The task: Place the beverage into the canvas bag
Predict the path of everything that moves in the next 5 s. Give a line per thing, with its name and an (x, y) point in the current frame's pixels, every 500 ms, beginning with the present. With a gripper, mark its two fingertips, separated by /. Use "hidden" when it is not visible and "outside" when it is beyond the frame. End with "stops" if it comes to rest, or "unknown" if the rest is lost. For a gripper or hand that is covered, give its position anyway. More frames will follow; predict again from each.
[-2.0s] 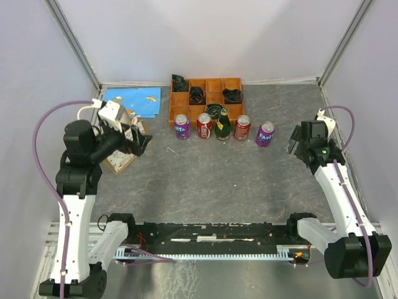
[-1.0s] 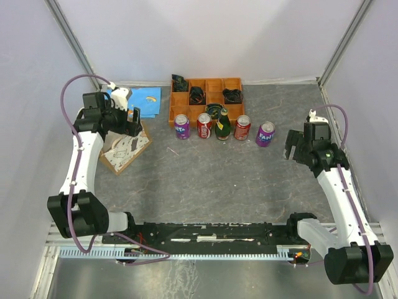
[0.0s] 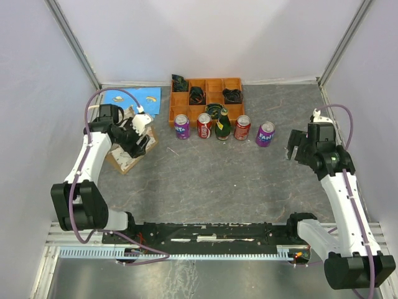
canvas bag with rope handles: (127, 142) (154, 162) (180, 182) (180, 181) (179, 181) (178, 181) (178, 181) (185, 176) (203, 170) (217, 179) (226, 178)
robot's left gripper: (136, 141)/(145, 153) (157, 157)/(158, 174) (171, 176)/(164, 194) (172, 175)/(160, 197) (175, 150)/(172, 178) (166, 146)/(178, 160) (157, 152)/(168, 161) (168, 157)/(168, 157) (209, 152)/(209, 152) (220, 158)/(220, 158) (225, 149)/(228, 157)

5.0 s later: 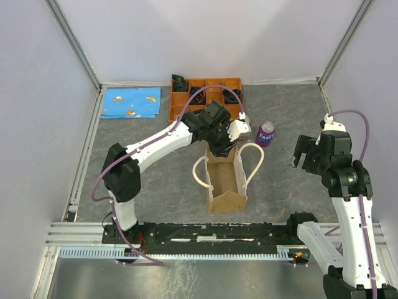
robot's left gripper: (225, 150)/(227, 156) (224, 129)/(231, 143) (177, 100)/(190, 108) (175, 113)/(188, 122) (173, 112)/(186, 121) (174, 113)/(187, 121) (176, 113)/(188, 122) (176, 117)/(188, 125) (175, 120)/(187, 129) (176, 121)/(186, 129) (179, 122)/(188, 129)

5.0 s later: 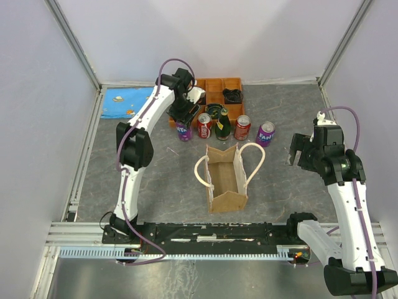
canvas bag with rope handles: (226, 178) (226, 178) (226, 178) (226, 178) (226, 178) (227, 177) (227, 173) stops
purple Fanta can: (183, 129) (198, 124) (218, 137) (228, 161) (226, 164) (227, 164) (228, 162) stops
robot's left gripper: (178, 122)/(188, 129) (187, 109)/(197, 119) (217, 126)/(223, 141) (225, 148)/(229, 163) (222, 153)/(227, 168) (223, 154)/(228, 168) (223, 152)/(229, 166) (225, 151)/(231, 164) (225, 151)/(232, 164) (226, 147)/(236, 166) (226, 140)/(237, 159)

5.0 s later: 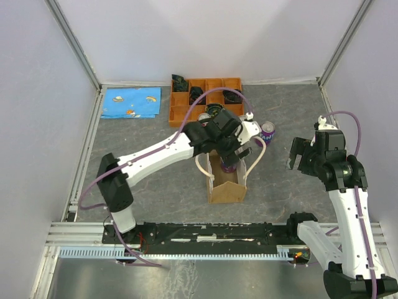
green glass bottle: hidden (223, 126) (223, 126) (223, 126) (223, 126) (223, 126) (223, 126) (224, 125) (225, 123) (226, 117) (223, 113)
robot's left gripper: (227, 141)/(237, 161) (195, 95)/(213, 107) (200, 110)/(216, 120) (200, 110)/(216, 121) (214, 118)/(227, 131) (222, 110)/(235, 124) (224, 111)/(235, 122) (228, 112)/(234, 117) (229, 111)/(235, 116) (230, 101)/(236, 107) (229, 94)/(235, 100)
robot's right gripper: (289, 162)/(313, 168) (287, 161)/(311, 167) (288, 162)/(313, 169) (290, 165)/(314, 172) (289, 166)/(314, 172) (290, 166)/(314, 173) (291, 170)/(316, 177) (293, 174)/(318, 181) (294, 173)/(319, 180) (291, 171)/(316, 178) (290, 170)/(315, 178)

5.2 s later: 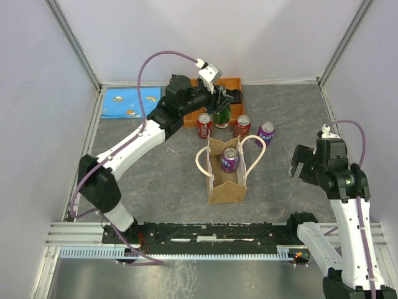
green glass bottle: (221, 111) (220, 124) (226, 147) (219, 157) (216, 157) (215, 158) (216, 163) (219, 166) (218, 164) (215, 161) (213, 159)
robot's left gripper: (227, 91)/(233, 98) (228, 103)/(234, 111) (232, 131)/(237, 138) (225, 139)/(230, 146) (220, 142)/(225, 149) (221, 143)/(226, 150) (222, 149)/(226, 156) (225, 154)/(229, 162) (225, 153)/(229, 160) (223, 149)/(226, 157) (223, 137)/(233, 155)

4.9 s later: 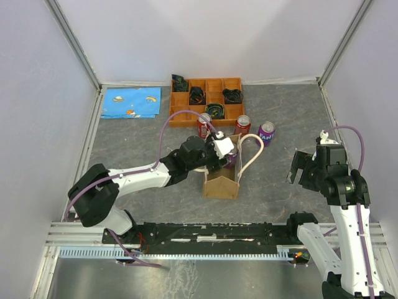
red cola can: (204, 126) (204, 126) (204, 126) (204, 126) (204, 126) (204, 126) (203, 125) (213, 113) (232, 137) (234, 154) (230, 164)
robot's left gripper: (222, 142)/(230, 157) (221, 132)/(233, 151) (183, 69)/(205, 77) (197, 106)/(214, 113) (196, 114)/(213, 121) (198, 118)/(211, 124) (199, 118)/(211, 123) (206, 102)/(217, 110) (230, 119)/(237, 132) (228, 148)/(233, 162) (229, 152)/(233, 166)

